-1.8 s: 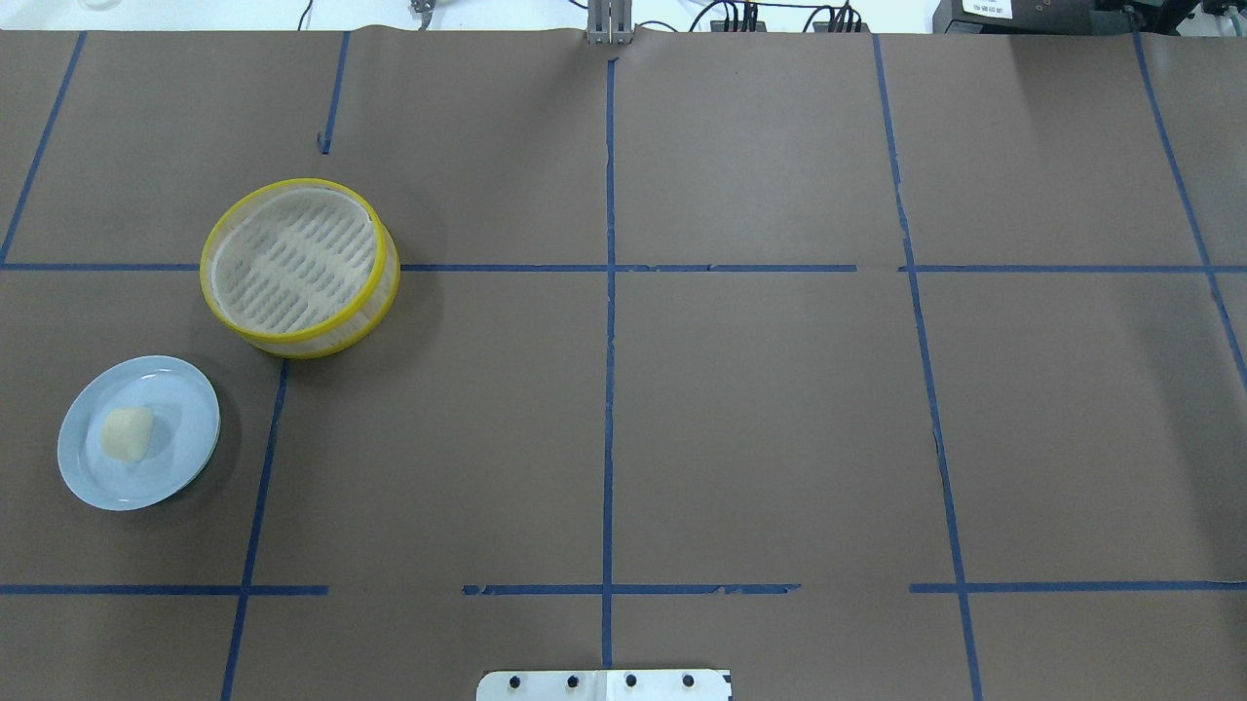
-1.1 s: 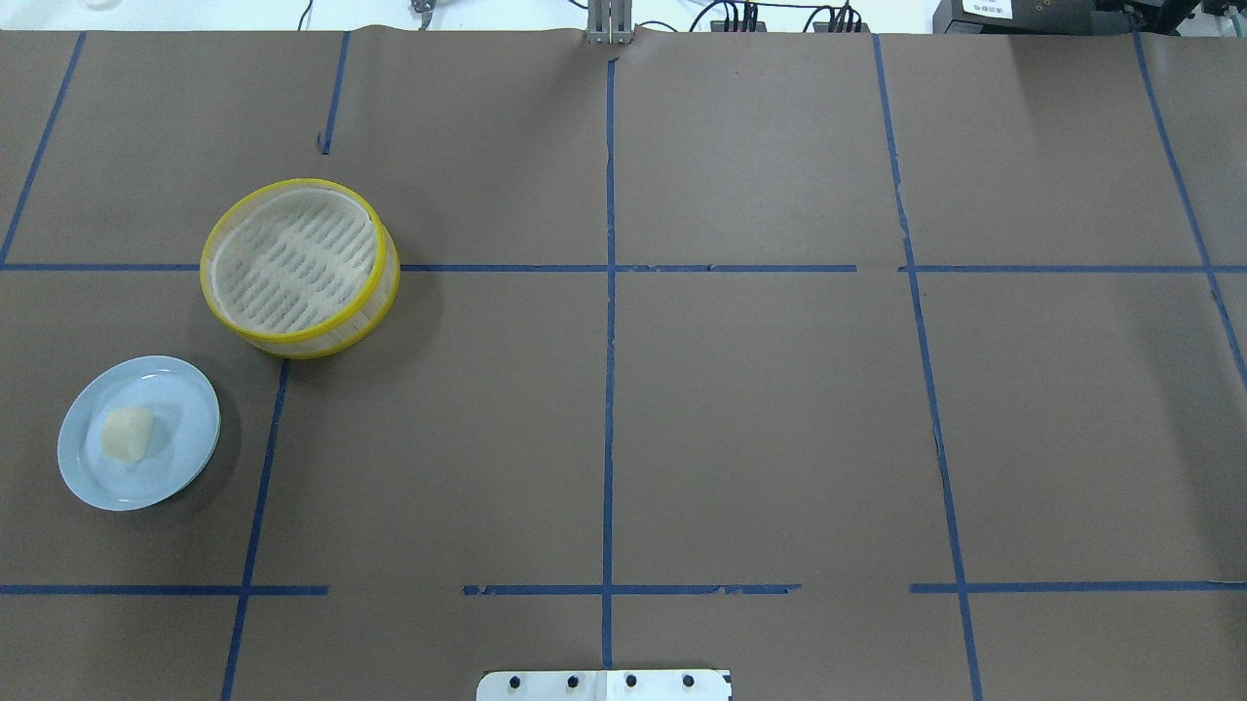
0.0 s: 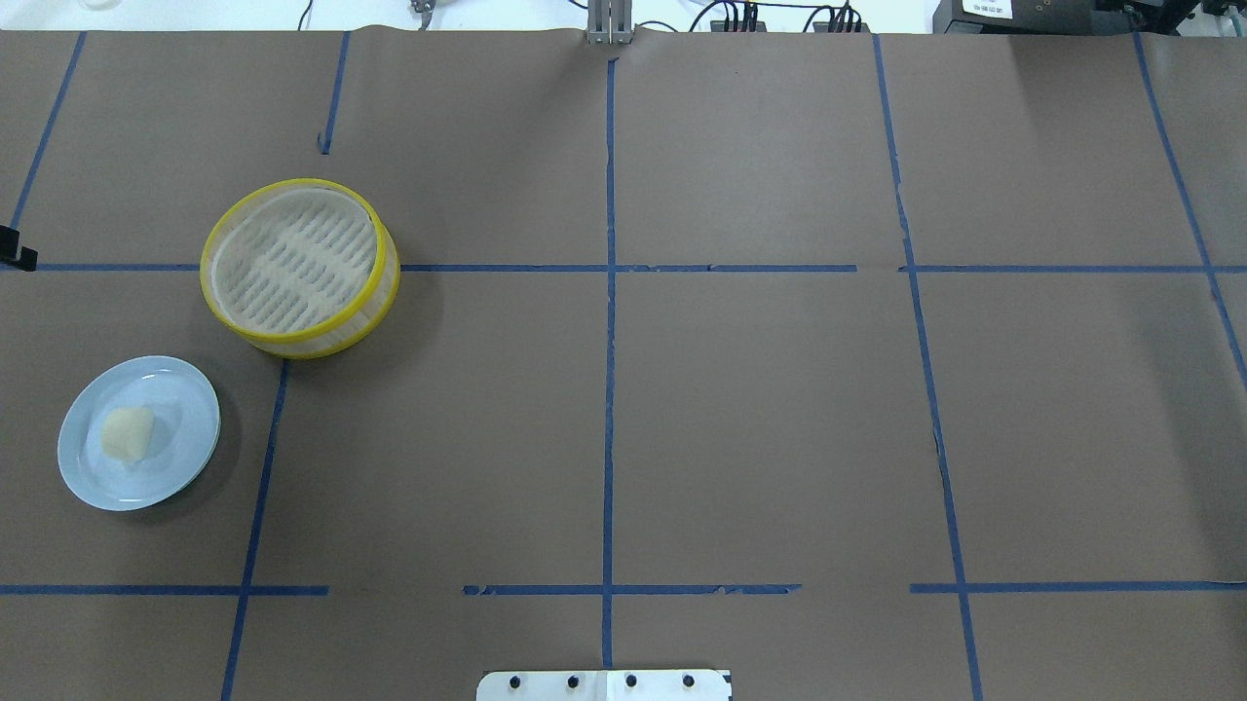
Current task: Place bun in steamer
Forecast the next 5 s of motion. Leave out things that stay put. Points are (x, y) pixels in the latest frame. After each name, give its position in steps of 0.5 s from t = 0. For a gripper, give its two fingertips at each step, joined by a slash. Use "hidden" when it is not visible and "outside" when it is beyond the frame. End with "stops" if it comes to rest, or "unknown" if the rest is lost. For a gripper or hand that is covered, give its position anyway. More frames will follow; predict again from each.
white bun: (127, 432) (127, 432) (127, 432) (127, 432) (127, 432) (127, 432) (128, 431) (144, 405) (208, 302) (242, 261) (270, 240)
robot's left gripper: outside/(29, 263) (31, 367)/(106, 365) (71, 423)/(141, 420) (84, 431)/(148, 428) (97, 433)/(153, 431) (103, 433)/(153, 432) (120, 431)/(145, 430) (139, 405)/(156, 405) (200, 304)/(219, 303) (246, 245)/(268, 245) (261, 244)/(283, 243)

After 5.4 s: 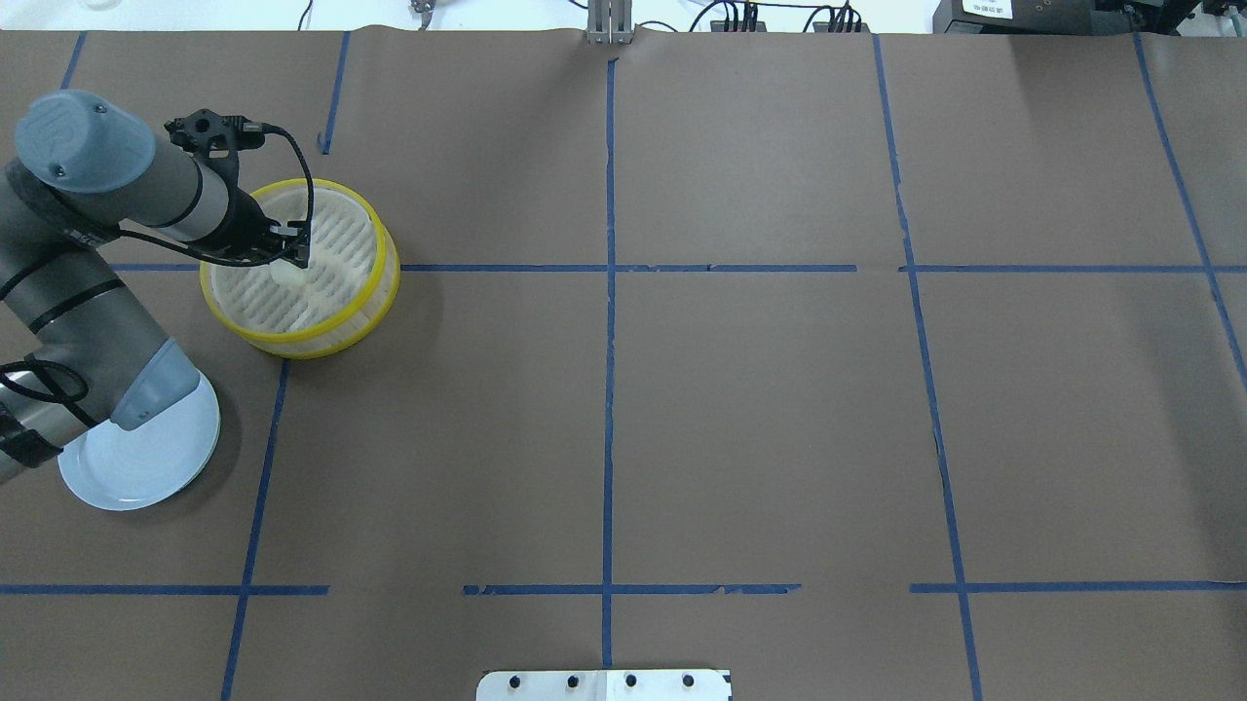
robot's left gripper: (279, 260)/(301, 260) (285, 274)/(310, 273) (286, 280)/(311, 280) (275, 279)/(322, 279) (211, 225)/(282, 225) outside/(34, 178) outside outside outside outside outside

